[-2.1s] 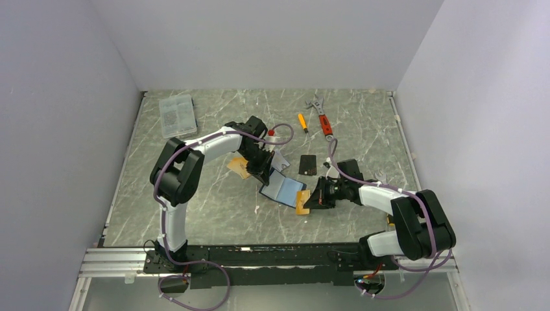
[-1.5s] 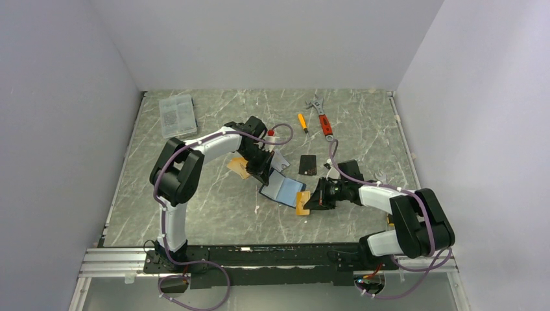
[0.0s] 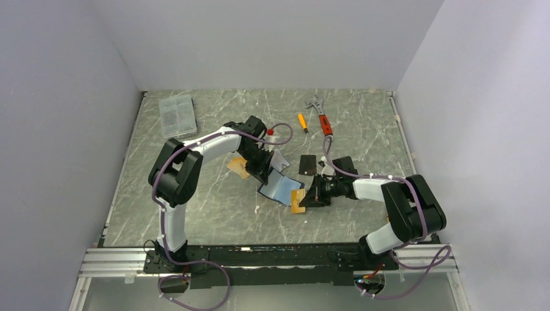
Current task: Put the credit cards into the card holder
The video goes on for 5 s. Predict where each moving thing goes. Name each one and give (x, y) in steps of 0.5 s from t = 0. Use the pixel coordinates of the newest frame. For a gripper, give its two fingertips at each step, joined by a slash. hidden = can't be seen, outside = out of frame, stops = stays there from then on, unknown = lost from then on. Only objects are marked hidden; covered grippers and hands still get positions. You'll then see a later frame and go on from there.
orange credit card: (298, 201) (300, 203) (298, 201) (294, 196) (288, 191) (284, 186) (285, 187) (287, 186) (288, 181) (283, 180) (281, 180)
robot's right gripper: (300, 204)/(300, 205) (302, 207)/(302, 207) (300, 204)/(301, 204) (296, 201)/(296, 201) (289, 191)/(289, 192) (284, 190)/(284, 190) (283, 190)/(283, 190) (289, 191)/(289, 191) (290, 178)/(290, 178) (280, 182)/(280, 182) (281, 185)/(282, 185)

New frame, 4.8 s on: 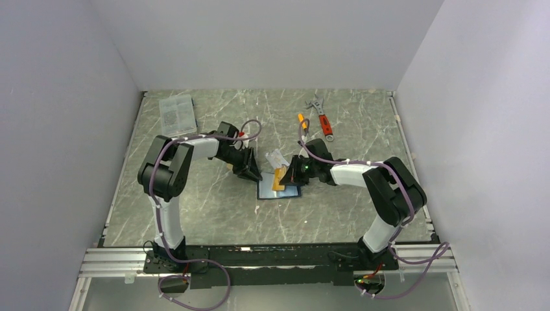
orange credit card: (279, 180) (284, 181) (285, 182) (283, 185) (281, 187) stops
robot's right gripper: (281, 183)/(281, 183) (286, 185)/(286, 185) (286, 185)/(287, 185) (283, 189)/(283, 190) (282, 192)/(282, 192) (279, 196)/(283, 197) (283, 193)/(289, 195) (288, 194)/(290, 195) (285, 194)/(285, 194) (289, 191)/(293, 191) (279, 171)/(280, 171)

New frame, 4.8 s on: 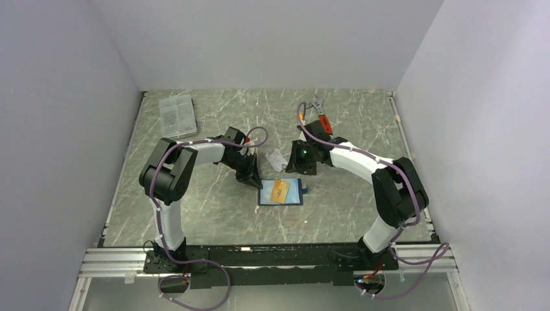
robot's right gripper: (286, 171)/(287, 171) (278, 175)/(278, 175) (274, 181)/(274, 181) (278, 171)/(282, 172) (288, 191)/(293, 192) (286, 191)/(287, 191) (285, 191)/(285, 192) (278, 191)/(279, 192) stops

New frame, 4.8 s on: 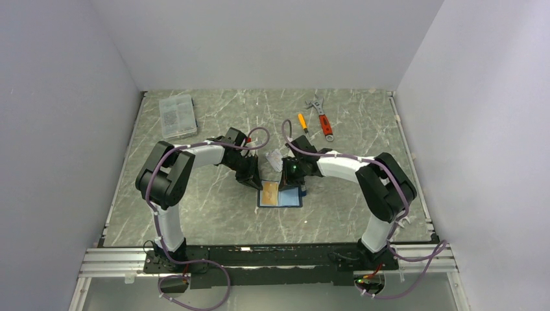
robot's left gripper: (261, 188)/(262, 188) (261, 188)/(263, 188) (261, 186)/(262, 186) (262, 186)/(262, 186) (262, 186)/(262, 186) (262, 186)/(262, 186) (260, 185)/(262, 185) (249, 178)/(261, 178) (239, 155)/(257, 159) (246, 124)/(259, 135) (263, 143)/(268, 152)
robot's right gripper: (279, 189)/(280, 189) (275, 190)/(275, 190) (278, 191)/(278, 191) (282, 189)/(282, 189) (282, 189)/(283, 189) (280, 189)/(280, 189) (277, 183)/(278, 183) (280, 151)/(286, 151) (289, 133)/(303, 139) (290, 127)/(301, 132) (282, 144)/(292, 148)

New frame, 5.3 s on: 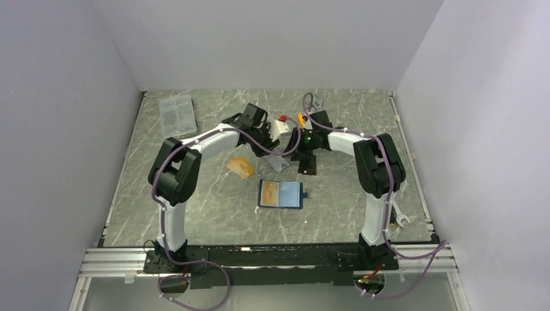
robot's left gripper: (267, 146)/(270, 154) (269, 153)/(271, 159) (271, 153)/(273, 157) (272, 152)/(274, 157) (269, 151)/(272, 159) (271, 155)/(274, 162) (273, 155)/(275, 162) (274, 155)/(276, 161) (274, 155)/(276, 161) (274, 158)/(276, 162) (275, 161)/(277, 165)
robot's right gripper: (283, 156)/(291, 159) (282, 157)/(288, 160) (281, 159)/(287, 162) (282, 158)/(288, 162) (283, 158)/(288, 162) (283, 159)/(288, 162) (285, 160)/(288, 163) (287, 162)/(288, 163) (285, 160)/(289, 163) (285, 161)/(288, 163) (279, 162)/(281, 164)

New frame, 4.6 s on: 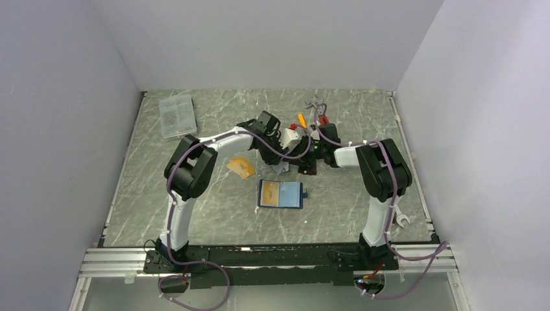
silver credit card: (280, 165) (280, 165) (280, 157) (279, 150) (277, 151) (275, 151) (275, 150) (273, 151) (272, 149) (268, 144) (270, 144)
robot's left gripper: (276, 159)/(278, 164) (274, 160)/(276, 164) (257, 138)/(265, 146) (268, 156)/(273, 155) (275, 148)/(276, 146) (275, 145)/(275, 144) (275, 145)/(275, 145) (274, 143)/(274, 143) (269, 138)/(269, 138) stops
robot's right gripper: (283, 159)/(284, 161) (280, 164)/(281, 165) (280, 156)/(281, 156) (279, 149)/(279, 149) (276, 151)/(276, 151) (274, 154)/(274, 154) (273, 157)/(274, 158) (271, 156)/(272, 156) (272, 161)/(273, 161) (276, 161)/(277, 163) (279, 153)/(282, 155)

